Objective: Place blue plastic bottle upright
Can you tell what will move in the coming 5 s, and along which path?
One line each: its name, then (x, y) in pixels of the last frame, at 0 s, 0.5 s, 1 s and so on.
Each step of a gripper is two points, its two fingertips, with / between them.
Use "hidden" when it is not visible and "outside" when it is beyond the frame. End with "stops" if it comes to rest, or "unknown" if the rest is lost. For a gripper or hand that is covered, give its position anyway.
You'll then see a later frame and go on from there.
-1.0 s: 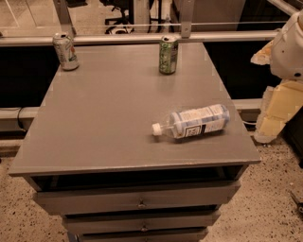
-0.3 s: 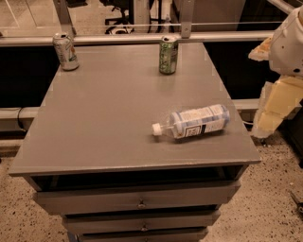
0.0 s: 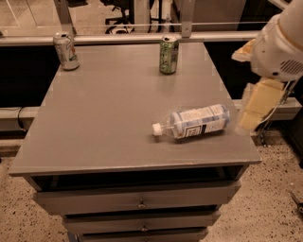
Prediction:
clear plastic bottle with blue label: (193, 122) (193, 122) (193, 122) (193, 121) (192, 118) (197, 109) (199, 99) (194, 86) (177, 72) (171, 69) (171, 73)
robot gripper with yellow fingers: (241, 132)/(233, 57) (216, 135)/(207, 66) (199, 143)/(187, 80) (194, 143)/(183, 91) (188, 134)/(183, 104) (191, 126)/(186, 95) (190, 114)/(187, 84) (184, 99)/(185, 71) (168, 85)/(174, 56) (162, 80)/(169, 56) (162, 82)/(169, 61)

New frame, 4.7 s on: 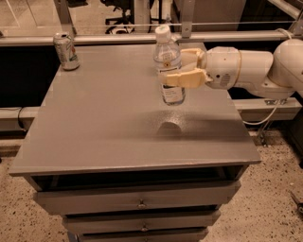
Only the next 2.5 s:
clear plastic bottle with blue label: (169, 69) (171, 75) (174, 82) (177, 85) stops
robot gripper with yellow fingers: (160, 78)/(168, 56) (164, 83)/(170, 64) (167, 88)/(173, 73) (171, 91)/(178, 76) (174, 97)/(179, 74) (193, 109)/(192, 68)

